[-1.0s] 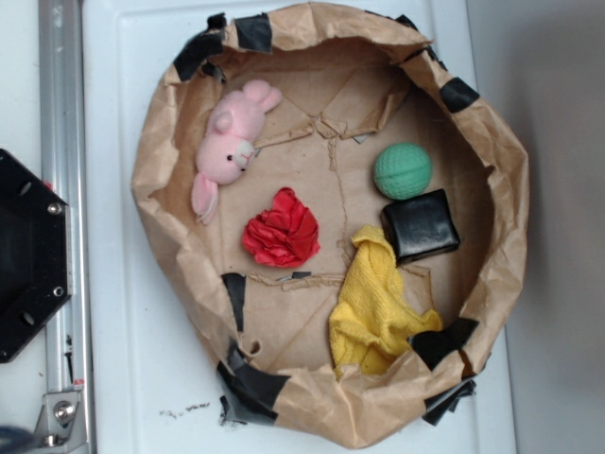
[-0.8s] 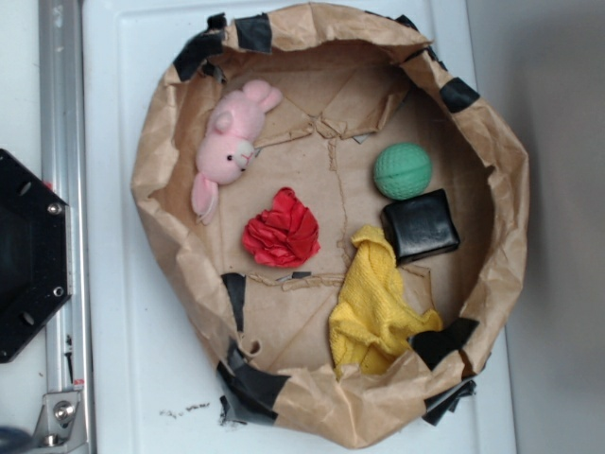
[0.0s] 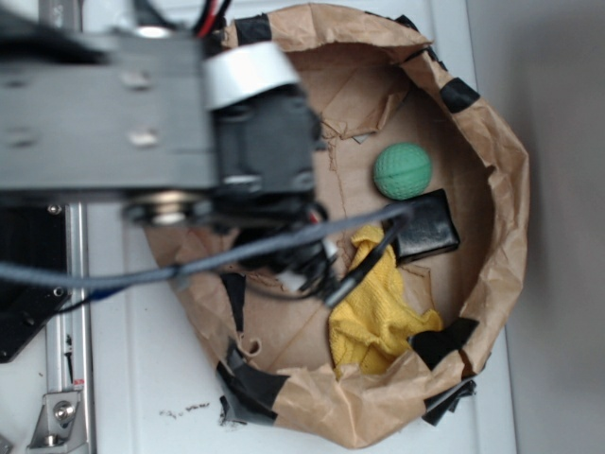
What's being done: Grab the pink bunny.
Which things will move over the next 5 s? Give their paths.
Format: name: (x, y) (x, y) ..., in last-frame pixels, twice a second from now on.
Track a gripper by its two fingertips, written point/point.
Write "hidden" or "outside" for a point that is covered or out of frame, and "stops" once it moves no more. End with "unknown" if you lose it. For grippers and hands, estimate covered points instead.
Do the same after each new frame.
pink plush bunny: hidden (232, 142) (232, 142) (232, 142) (232, 142) (232, 142) (232, 142) (234, 142) (236, 142) (241, 144) (262, 156)
red crumpled paper: (282, 231) (284, 232) (303, 236) (301, 241) (297, 250) (284, 239) (293, 244) (291, 239) (288, 234) (286, 223) (285, 222)
robot's right gripper: (210, 159)/(281, 242) (245, 139)/(323, 179) (250, 127)/(327, 165) (228, 117)/(302, 154) (218, 130)/(291, 170) (237, 145)/(290, 185) (242, 153)/(278, 183) (233, 121)/(299, 174) (219, 109)/(283, 163) (196, 106)/(252, 165) (216, 119)/(254, 164)

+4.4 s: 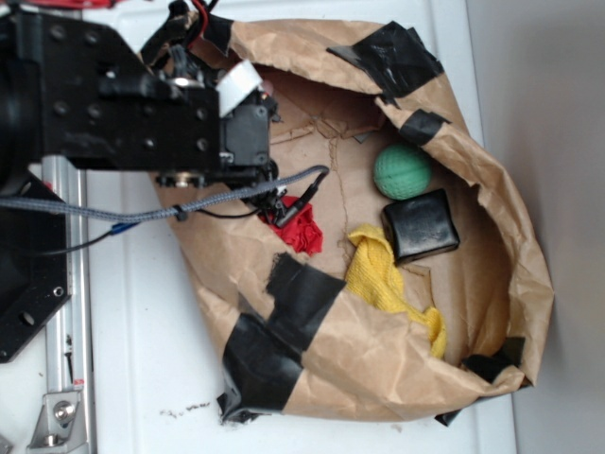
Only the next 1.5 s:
pink plush bunny: (236, 142) (258, 154) (279, 166) (300, 177)
robot's right gripper: (200, 110)/(258, 167) (209, 116)/(250, 164) (240, 132)/(276, 172) (294, 156)/(333, 200)

